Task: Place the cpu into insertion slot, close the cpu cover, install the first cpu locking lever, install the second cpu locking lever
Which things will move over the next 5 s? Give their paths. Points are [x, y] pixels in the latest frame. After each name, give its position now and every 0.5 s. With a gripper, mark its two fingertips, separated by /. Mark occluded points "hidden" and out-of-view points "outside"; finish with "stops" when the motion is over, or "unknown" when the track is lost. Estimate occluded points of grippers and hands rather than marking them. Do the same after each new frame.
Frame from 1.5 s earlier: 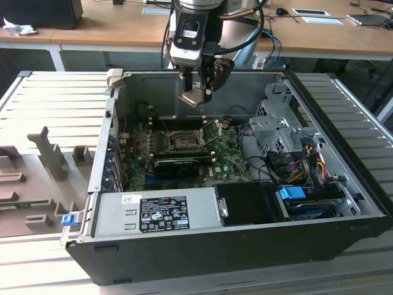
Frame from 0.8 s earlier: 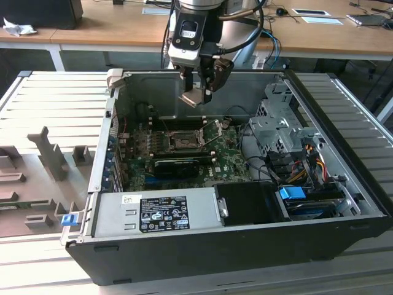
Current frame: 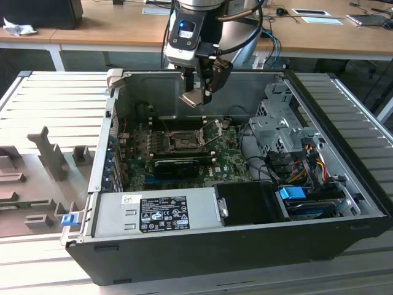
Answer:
gripper: [207, 109]/[192, 98] [207, 109]/[192, 98] [206, 110]/[193, 98] [206, 110]/[193, 99] [206, 111]/[193, 100] [205, 113]/[192, 101] [205, 114]/[194, 102] [205, 114]/[194, 102] stops

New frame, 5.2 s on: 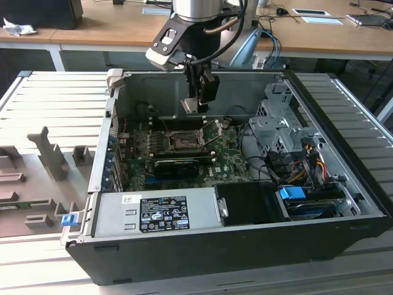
silver CPU chip: [193, 105] [193, 109] [193, 113] [193, 118] [193, 121] [193, 125] [193, 128] [192, 131] [192, 133] stops
gripper: [204, 118]/[196, 105] [203, 122]/[196, 109] [202, 127]/[197, 114] [202, 131]/[197, 118] [201, 134]/[197, 121] [201, 138]/[197, 124] [200, 142]/[198, 128] [199, 144]/[197, 131] [199, 148]/[197, 134] [198, 146]/[195, 133] [195, 147]/[193, 133]

